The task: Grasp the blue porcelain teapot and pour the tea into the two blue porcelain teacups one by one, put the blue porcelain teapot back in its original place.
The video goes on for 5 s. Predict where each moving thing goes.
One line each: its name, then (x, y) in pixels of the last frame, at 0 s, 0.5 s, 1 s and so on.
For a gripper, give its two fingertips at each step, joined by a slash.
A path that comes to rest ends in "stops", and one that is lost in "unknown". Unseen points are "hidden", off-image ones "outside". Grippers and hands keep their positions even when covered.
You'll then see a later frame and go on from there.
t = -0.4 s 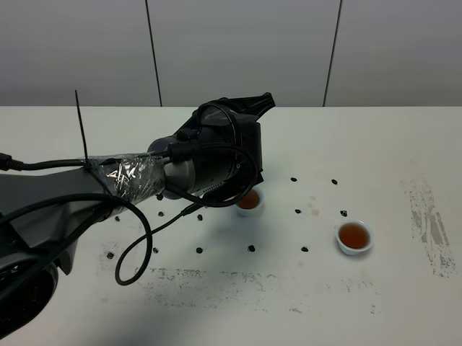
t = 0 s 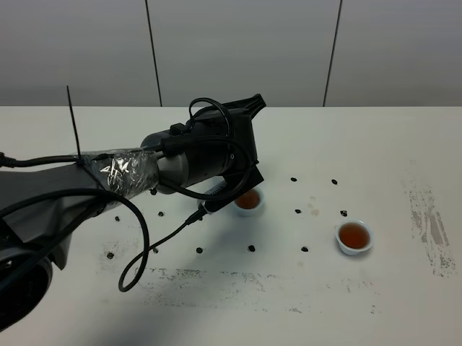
pale blue porcelain teapot: hidden hidden hidden (193, 159) (195, 188) (196, 206) (197, 208) (186, 197) (132, 212) (101, 232) (101, 242)
black robot gripper: (215, 148)/(211, 154) (196, 150)/(191, 152) (177, 153)/(171, 150) (168, 169)/(162, 164) (172, 203)/(165, 198) (176, 225)/(169, 220) (177, 227)/(170, 222) (165, 218)/(158, 213) (112, 236)/(103, 232) (81, 257)/(72, 253) (82, 267)/(73, 263)

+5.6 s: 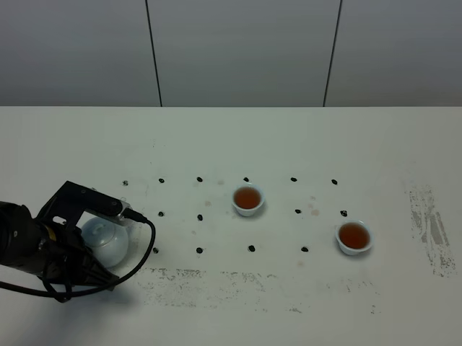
black robot gripper: (87, 265)/(78, 261) (88, 263)/(79, 259) (88, 263)/(79, 259) (89, 264)/(71, 257) (89, 255)/(62, 246) (81, 198)/(44, 189) (60, 156)/(20, 148) outside outside outside outside

